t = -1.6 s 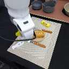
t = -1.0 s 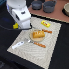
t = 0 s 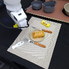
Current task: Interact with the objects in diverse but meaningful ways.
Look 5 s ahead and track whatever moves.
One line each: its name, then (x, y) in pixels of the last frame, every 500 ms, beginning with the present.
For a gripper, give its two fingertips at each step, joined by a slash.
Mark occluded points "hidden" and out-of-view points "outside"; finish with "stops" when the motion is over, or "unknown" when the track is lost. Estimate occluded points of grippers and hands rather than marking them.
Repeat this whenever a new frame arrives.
yellow cheese wedge: (18, 25) (17, 27) (17, 28) (17, 29) (18, 30) (18, 30) (18, 30) (18, 30) hidden hidden (18, 30)
gripper: (19, 26)/(17, 24) (19, 28)/(17, 25) (18, 29)/(16, 27) (18, 30)/(16, 28) (19, 30)/(16, 27) (19, 27)/(15, 21) (23, 28)/(18, 22) (25, 34)/(20, 27) (23, 42)/(19, 34) (21, 45)/(18, 37) (19, 48)/(16, 40)

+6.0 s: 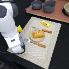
white toy fish: hidden hidden (29, 30) (36, 16) (40, 6) (39, 2) hidden hidden hidden (37, 0) (37, 3)
gripper: (18, 46)/(17, 43) (23, 42)/(22, 40) (30, 30)/(29, 28) (38, 15)/(35, 14) (42, 6)/(39, 4) (42, 1)/outside outside outside outside outside outside

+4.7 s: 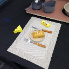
white toy fish: (37, 0) (37, 5) (37, 5) (37, 5) (37, 5) (37, 5) hidden (37, 5) stops
gripper: outside outside outside outside outside (38, 7)/(29, 5) (33, 17)/(25, 13) (28, 24)/(20, 19) (23, 27)/(19, 20) (21, 30)/(18, 23) (20, 32)/(18, 24)

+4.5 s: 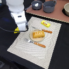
yellow cheese wedge: (18, 30) (18, 30) (18, 30) (18, 30) (18, 30) (18, 30) (18, 29) (19, 27) (27, 16) (35, 5) (40, 4)
gripper: (21, 30)/(18, 23) (20, 32)/(18, 24) (18, 32)/(16, 25) (18, 33)/(17, 26) (20, 32)/(20, 25) (20, 32)/(20, 25) (20, 31)/(20, 26) (21, 28)/(20, 24) (28, 17)/(27, 13) (38, 5)/(35, 2) outside

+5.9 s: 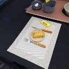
yellow cheese wedge: (49, 0) (50, 1) (51, 1) (51, 2) (51, 5) (50, 7) (50, 7) (50, 7) hidden hidden hidden
gripper: outside outside outside (55, 0)/outside (54, 2)/outside (55, 1)/outside outside outside (54, 7)/(56, 2) (50, 14)/(55, 9) (47, 19)/(52, 15)

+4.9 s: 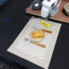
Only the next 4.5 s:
yellow butter box: (46, 24) (46, 24) (46, 24) (46, 24) (47, 23) (48, 19) (47, 18) (43, 22) (37, 29) (34, 34)
gripper: (47, 19)/(53, 14) (45, 22)/(51, 18) (44, 25)/(50, 21) (45, 25)/(49, 22) (46, 24)/(49, 22) (48, 19)/(51, 17) (47, 15)/(50, 14) (43, 21)/(47, 19) (37, 28)/(41, 26) (30, 36)/(35, 34)

